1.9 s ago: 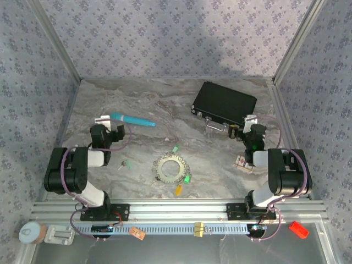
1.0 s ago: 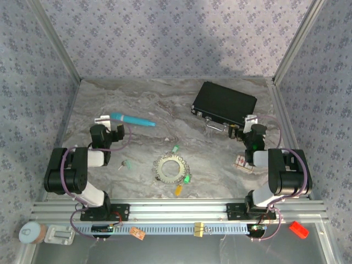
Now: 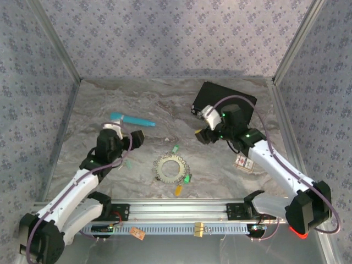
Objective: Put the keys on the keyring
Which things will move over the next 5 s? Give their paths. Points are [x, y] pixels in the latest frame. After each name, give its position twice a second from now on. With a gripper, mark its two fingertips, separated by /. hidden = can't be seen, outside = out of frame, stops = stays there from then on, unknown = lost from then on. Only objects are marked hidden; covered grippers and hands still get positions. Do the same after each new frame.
robot's left gripper: [123, 135]/[140, 132] [124, 149]/[140, 144] [124, 150]/[139, 145] [123, 150]/[138, 145] stops
robot's right gripper: [197, 132]/[206, 122] [195, 164]/[195, 154] [189, 164]/[188, 155] [187, 166]/[185, 158] [186, 165]/[185, 160] [185, 163]/[184, 159] [184, 160]/[183, 158] [183, 154]/[183, 152] [185, 161]/[184, 154] stops

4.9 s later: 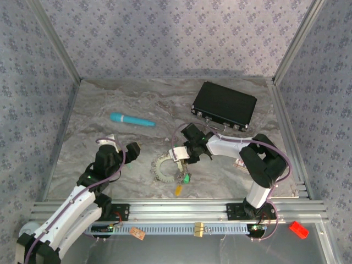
robot's left gripper: [121, 150]/[136, 145] [121, 151]/[136, 145] [121, 151]/[136, 145] [120, 151]/[135, 145] [121, 150]/[136, 146] [137, 142]/[146, 145] [162, 154]/[164, 158] [166, 154]/[167, 159] [167, 156]/[167, 156] stops
robot's right gripper: [183, 160]/[182, 155] [183, 160]/[182, 155] [182, 159]/[181, 156] [181, 158]/[181, 158] [177, 155]/[177, 154] [172, 155]/[172, 155] [172, 155]/[172, 155] [170, 156]/[170, 156] [169, 157]/[169, 157] [172, 160]/[172, 154] [169, 159]/[168, 157]

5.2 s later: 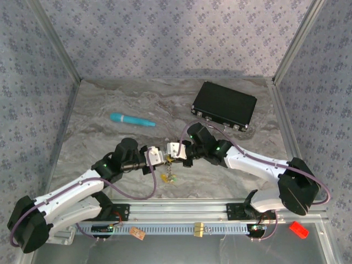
large metal keyring disc: [169, 165] [169, 164] [167, 166] [167, 167] [168, 167] [167, 166] [166, 165] [166, 164] [142, 150] [118, 136] [113, 135]
robot's left gripper: [166, 157]/[166, 158] [161, 158]/[163, 164] [163, 157]/[165, 160] [164, 160]/[164, 160] [165, 160]/[165, 160] [165, 160]/[165, 162] [166, 161]/[166, 161] [162, 156]/[162, 156] [135, 128]/[135, 128] [103, 123]/[103, 123] [101, 123]/[101, 123]
robot's right gripper: [168, 158]/[168, 158] [168, 157]/[168, 157] [167, 159]/[167, 159] [167, 162]/[167, 157] [168, 162]/[167, 158] [167, 161]/[167, 160] [166, 161]/[166, 161] [176, 149]/[178, 142] [175, 131]/[181, 126] [143, 154]/[150, 150] [129, 165]/[135, 161]

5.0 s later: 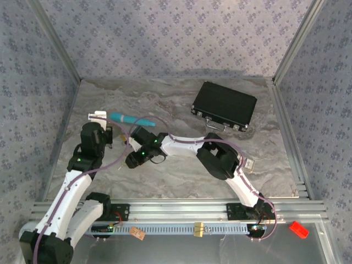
large metal keyring disc: [113, 135] [113, 135] [114, 135] [127, 136] [156, 148] [156, 151] stops
key with green tag: [126, 164] [126, 164] [127, 164] [161, 170] [183, 179] hidden hidden hidden hidden hidden [183, 171]
robot's left gripper: [101, 123]/[101, 123] [101, 123]/[101, 123] [103, 123]/[103, 123] [120, 126]/[120, 126] [150, 139]/[150, 139] [152, 144]/[152, 144] stops
robot's right gripper: [129, 165]/[135, 161] [128, 166]/[132, 164] [130, 165]/[131, 165] [164, 171]/[164, 171] [184, 178]/[188, 176] [182, 175]/[184, 167] [185, 180]/[184, 171] [179, 179]/[178, 171] [179, 176]/[179, 172] [180, 170]/[180, 170] [178, 165]/[178, 165]

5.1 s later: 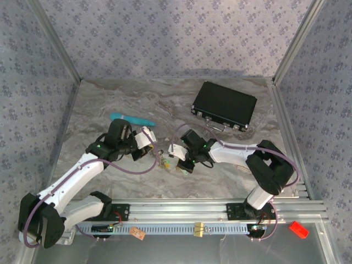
key with green tag: [183, 171] [184, 171] [184, 171] [182, 170] [181, 169] [180, 168] [179, 167] [180, 164] [181, 161] [182, 159] [183, 158]
robot's right gripper: [178, 165]/[178, 165] [179, 166]/[180, 164] [179, 168]/[181, 163] [184, 168]/[184, 162] [182, 169]/[181, 163] [181, 169]/[180, 164] [180, 165]/[180, 165] [181, 160]/[181, 159] [182, 156]/[182, 156] [184, 154]/[184, 154] [184, 152]/[186, 150]

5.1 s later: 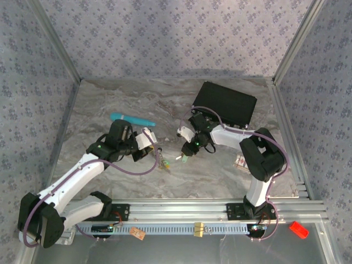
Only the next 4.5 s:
robot's right gripper: [184, 152]/[186, 148] [187, 156]/[189, 149] [186, 159]/[186, 152] [186, 158]/[186, 152] [184, 155]/[185, 151] [185, 155]/[185, 151] [185, 152]/[185, 152] [185, 151]/[185, 150] [184, 154]/[184, 153] [188, 161]/[188, 161]

